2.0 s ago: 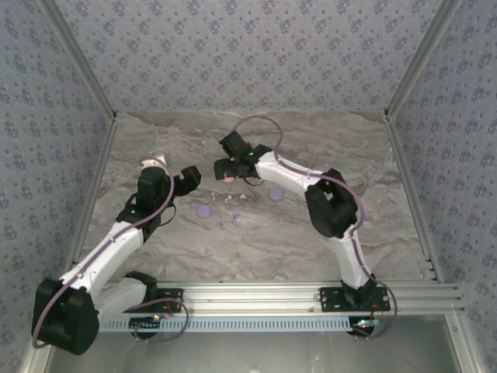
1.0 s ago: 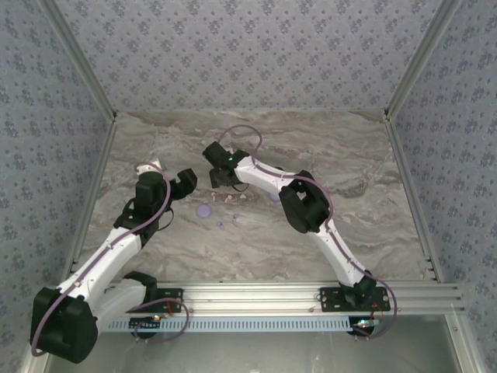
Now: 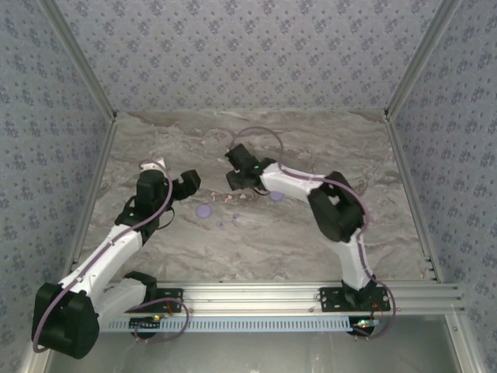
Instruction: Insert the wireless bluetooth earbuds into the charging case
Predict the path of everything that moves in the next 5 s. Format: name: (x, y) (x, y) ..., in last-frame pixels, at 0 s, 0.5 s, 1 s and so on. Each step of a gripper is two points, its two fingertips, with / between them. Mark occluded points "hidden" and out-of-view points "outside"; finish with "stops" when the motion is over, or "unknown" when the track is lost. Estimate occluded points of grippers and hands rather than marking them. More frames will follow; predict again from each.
pink charging case: hidden (254, 164) (257, 168) hidden hidden (258, 166) (256, 161) (254, 159) (249, 159) (236, 162) (219, 166)
robot's left gripper: (173, 182)/(194, 174) (206, 161)/(220, 160) (238, 166)/(245, 170) (250, 172)/(254, 174) (255, 173)/(257, 174) (256, 171)/(258, 171) (252, 163)/(254, 166) (250, 160)/(252, 163) (251, 162)/(252, 166) (226, 166)/(229, 170) (208, 171)/(211, 175)
robot's right gripper: (234, 179)/(246, 175) (251, 171)/(259, 160) (256, 176)/(262, 164) (254, 178)/(260, 166) (254, 178)/(260, 166) (259, 177)/(274, 152) (266, 164)/(282, 142) (258, 158)/(275, 139) (259, 145)/(277, 128) (266, 146)/(287, 138) (229, 184)/(245, 181)

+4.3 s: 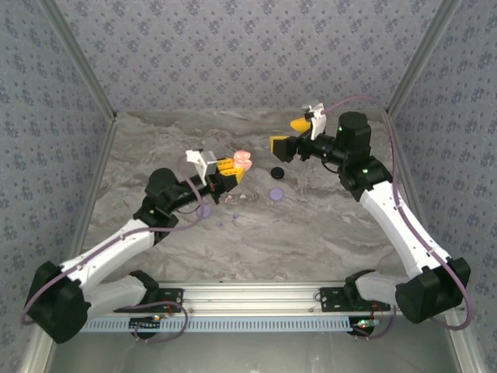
pink charging case: (242, 161) (226, 164) (209, 168) (207, 169) (208, 169) (209, 170) (216, 168) (238, 169) (249, 170) stops
pink earbud: hidden hidden (214, 196) hidden hidden hidden hidden (264, 145) (260, 150) (254, 157) (251, 161)
robot's left gripper: (240, 165)/(242, 168) (211, 168)/(214, 173) (206, 173)/(209, 177) (207, 174)/(210, 178) (207, 174)/(210, 179) (207, 175)/(211, 179) (211, 174)/(214, 178) (235, 172)/(237, 176) (251, 173)/(253, 176) stops
robot's right gripper: (271, 139)/(291, 125) (241, 176)/(260, 173) (214, 186)/(226, 183) (208, 195)/(218, 192) (210, 197)/(218, 194) (214, 196)/(218, 194) (234, 165)/(238, 164) (268, 145)/(272, 143) (256, 158)/(260, 155) (253, 162)/(257, 159) (252, 164)/(255, 160)

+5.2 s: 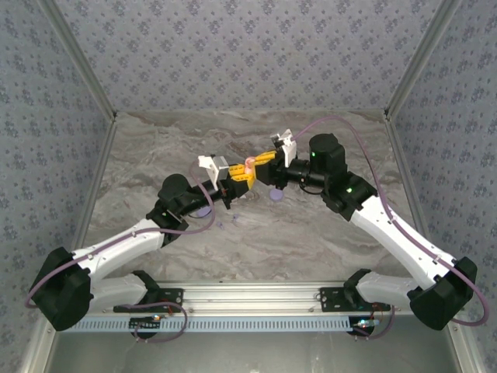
pink charging case: (252, 166) (248, 163) (249, 154) (252, 144) (255, 133) stops
pink earbud: (251, 162) (251, 162) (253, 154) (257, 144) (260, 133) (262, 130) hidden hidden hidden hidden hidden
robot's left gripper: (251, 171)/(254, 174) (247, 167)/(250, 171) (242, 162)/(244, 166) (246, 135)/(249, 139) (254, 137)/(257, 141) (257, 138)/(260, 142) stops
robot's right gripper: (251, 166)/(256, 161) (255, 161)/(267, 150) (262, 141)/(278, 132) (277, 126)/(298, 116) (260, 144)/(282, 135) (251, 144)/(273, 133) (247, 144)/(269, 134) (244, 144)/(266, 134) (242, 143)/(264, 132) stops

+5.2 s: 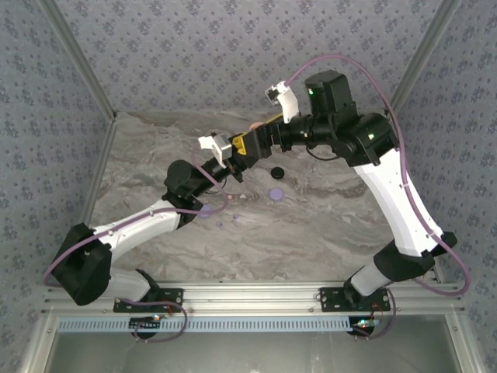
pink charging case: (259, 133) (231, 153) (210, 163) (212, 164) (214, 166) (215, 166) (220, 166) (233, 162) (248, 153) stops
pink earbud: hidden (237, 155) (215, 165) (217, 166) (219, 167) (220, 168) (224, 168) (237, 164) (252, 155) stops
pink earbud: (228, 198) (228, 198) (228, 198) hidden hidden hidden hidden hidden (255, 147) (251, 150) (249, 152)
robot's left gripper: (258, 137)/(261, 142) (231, 158)/(234, 161) (209, 168)/(213, 172) (210, 171)/(214, 175) (212, 171)/(216, 175) (213, 171)/(217, 175) (215, 171)/(218, 174) (233, 163)/(236, 167) (246, 158)/(249, 162) stops
robot's right gripper: (242, 141)/(265, 128) (266, 145)/(288, 144) (235, 187)/(251, 186) (220, 191)/(232, 188) (226, 197)/(235, 194) (228, 197)/(234, 195) (237, 192)/(242, 190) (266, 139)/(272, 138) (257, 144)/(263, 142) (253, 144)/(259, 142) (250, 147)/(255, 145)

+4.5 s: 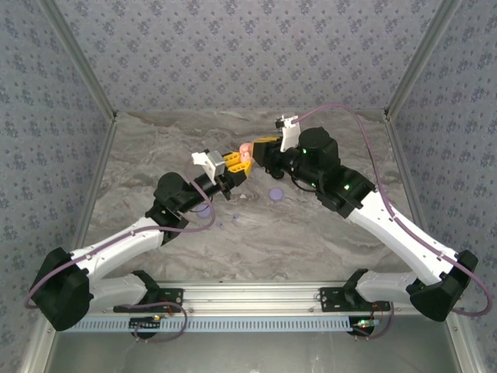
pink charging case: (247, 152) (248, 152) (249, 152) (253, 143) (259, 135) (262, 134) (263, 137) (260, 144) (257, 154) (259, 168) (257, 172)
pink earbud: (252, 155) (253, 154) (255, 154) (259, 146) (264, 138) (266, 136) hidden hidden hidden hidden hidden
pink earbud: (251, 150) (249, 152) (248, 155) (250, 147) (256, 138) (258, 138) hidden hidden hidden hidden hidden
robot's left gripper: (247, 157)/(250, 161) (247, 157)/(249, 161) (246, 156)/(249, 160) (251, 148)/(254, 153) (261, 138)/(263, 143) (261, 139)/(263, 143) (262, 139)/(264, 144) (262, 140)/(265, 144) (247, 165)/(250, 166) (257, 171)/(260, 170) (254, 175)/(259, 173)
robot's right gripper: (253, 144)/(259, 142) (250, 147)/(255, 145) (250, 139)/(265, 134) (268, 134)/(285, 126) (267, 141)/(278, 131) (263, 140)/(270, 126) (266, 148)/(273, 131) (277, 146)/(295, 129) (288, 149)/(310, 136) (289, 145)/(312, 135) (290, 145)/(314, 136)

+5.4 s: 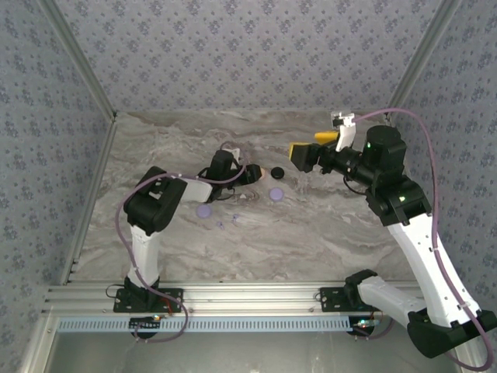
robot's left gripper: (250, 173)/(260, 171) (217, 157)/(232, 154) (171, 162)/(191, 154) (147, 182)/(167, 169) (145, 184)/(165, 171) (145, 185)/(166, 171) (165, 171)/(181, 163) (215, 164)/(224, 163) (227, 168)/(234, 167) (232, 168)/(236, 168) (233, 166)/(235, 166)
robot's right gripper: (291, 145)/(315, 137) (270, 166)/(293, 153) (237, 214)/(245, 188) (209, 221)/(213, 196) (204, 218)/(208, 198) (205, 216)/(207, 204) (224, 181)/(228, 166) (235, 176)/(240, 160) (235, 173)/(240, 156) (233, 174)/(237, 158) (237, 177)/(248, 147)

